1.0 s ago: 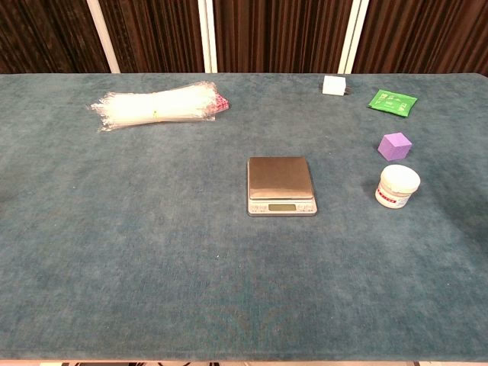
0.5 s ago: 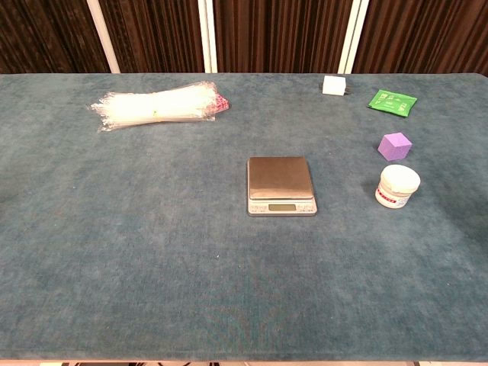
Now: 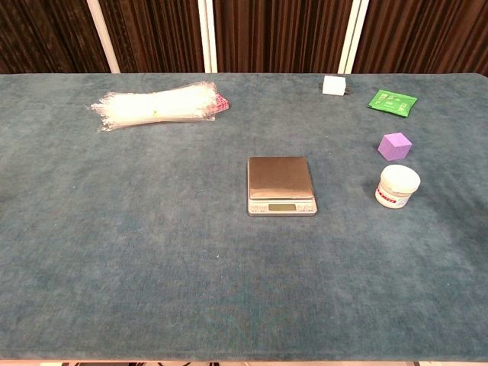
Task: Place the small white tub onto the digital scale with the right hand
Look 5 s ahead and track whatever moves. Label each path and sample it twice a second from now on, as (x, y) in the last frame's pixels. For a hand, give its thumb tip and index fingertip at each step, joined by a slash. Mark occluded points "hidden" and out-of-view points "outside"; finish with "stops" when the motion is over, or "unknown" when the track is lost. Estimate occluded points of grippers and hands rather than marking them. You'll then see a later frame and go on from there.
small white tub: (397, 187) (397, 187) (397, 187) (397, 187) (400, 190) (373, 165) (311, 169) (291, 169) stops
right robot hand: outside (486, 168)/(446, 97) (409, 184)/(365, 122) (393, 197)/(352, 148) (396, 202)/(371, 172) (371, 178)/(348, 153) (308, 180)/(287, 157) (290, 186)/(257, 147) (320, 175)/(277, 108) (437, 145)/(399, 50) outside

